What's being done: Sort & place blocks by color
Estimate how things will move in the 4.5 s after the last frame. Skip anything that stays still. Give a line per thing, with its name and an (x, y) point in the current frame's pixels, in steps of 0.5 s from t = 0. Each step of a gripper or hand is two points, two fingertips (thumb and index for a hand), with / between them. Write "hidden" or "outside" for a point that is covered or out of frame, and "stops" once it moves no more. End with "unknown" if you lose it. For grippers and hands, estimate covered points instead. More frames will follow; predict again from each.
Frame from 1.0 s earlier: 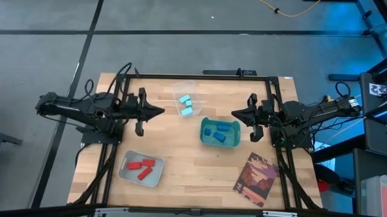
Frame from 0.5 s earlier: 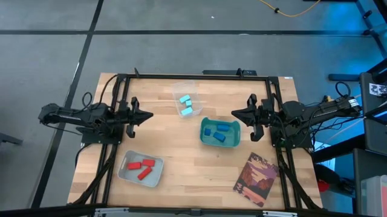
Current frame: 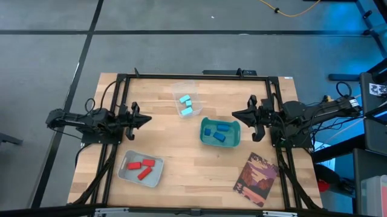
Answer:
green succulent plant: hidden hidden hidden hidden (36, 6) (75, 4) hidden hidden hidden (86, 10)
hand on the left: outside outside outside outside (42, 17)/(52, 12) (73, 11)/(86, 12) (107, 2)/(116, 3) (116, 0)/(124, 3) (99, 3)/(106, 9) (79, 6)/(84, 17)
robot's right gripper: (233, 114)/(233, 114) (254, 117)/(254, 117) (251, 131)/(251, 131) (244, 132)/(244, 132) stops

